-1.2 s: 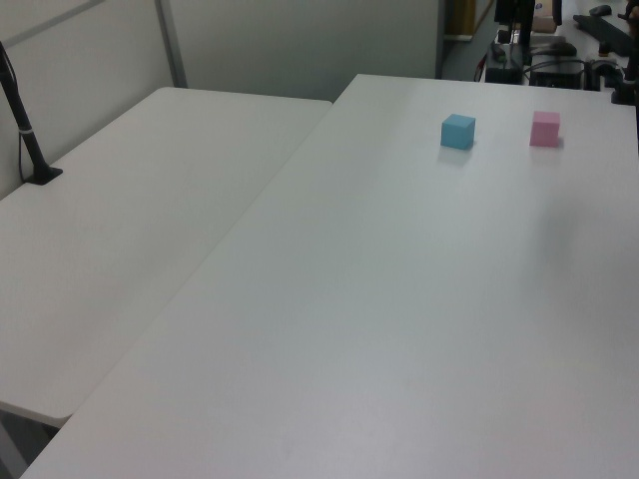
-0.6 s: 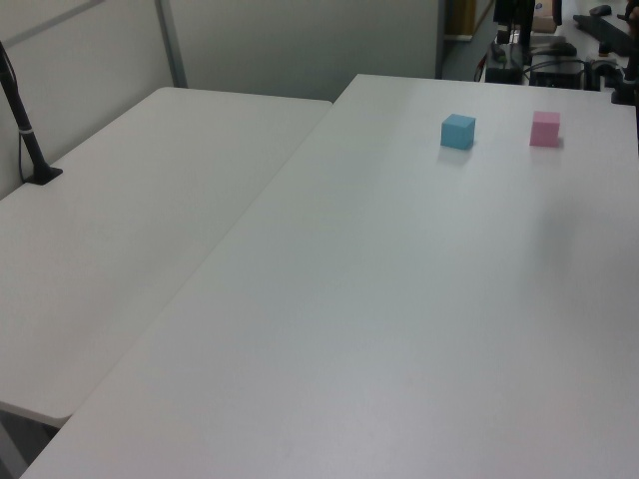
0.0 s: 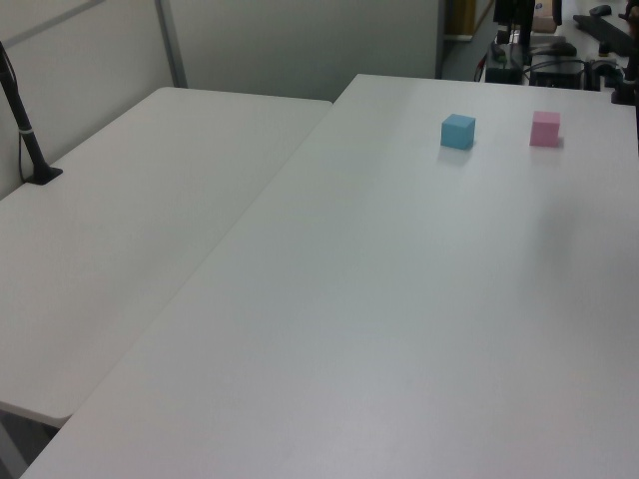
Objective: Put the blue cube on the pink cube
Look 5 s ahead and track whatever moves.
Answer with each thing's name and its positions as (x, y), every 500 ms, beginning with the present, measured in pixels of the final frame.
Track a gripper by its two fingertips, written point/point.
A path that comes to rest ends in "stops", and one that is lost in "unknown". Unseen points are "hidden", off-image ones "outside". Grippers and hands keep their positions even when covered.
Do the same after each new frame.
blue cube: (458, 132) (458, 132) (458, 132) (458, 132) (458, 132) (458, 132) (462, 125) (481, 106) (528, 87) (556, 91) (553, 94)
robot gripper: (503, 42)/(521, 29) (497, 45)/(515, 31) (472, 62)/(493, 46) (447, 110)/(469, 94) (445, 126)/(468, 108) (447, 132)/(469, 114) (449, 131)/(471, 115) (466, 114)/(486, 99) (515, 97)/(530, 83) (546, 102)/(555, 86) (543, 105)/(552, 89)

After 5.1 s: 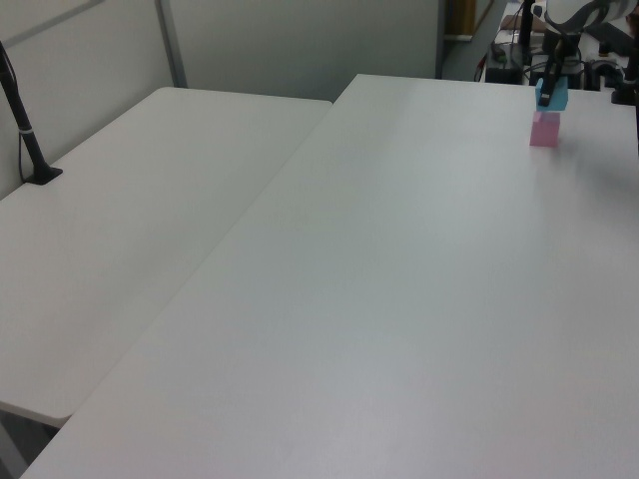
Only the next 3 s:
robot gripper: (543, 105)/(551, 89) (541, 108)/(551, 90) (541, 91)/(551, 73) (546, 29)/(557, 23) (524, 26)/(540, 24) (491, 43)/(509, 30) (479, 50)/(498, 36)

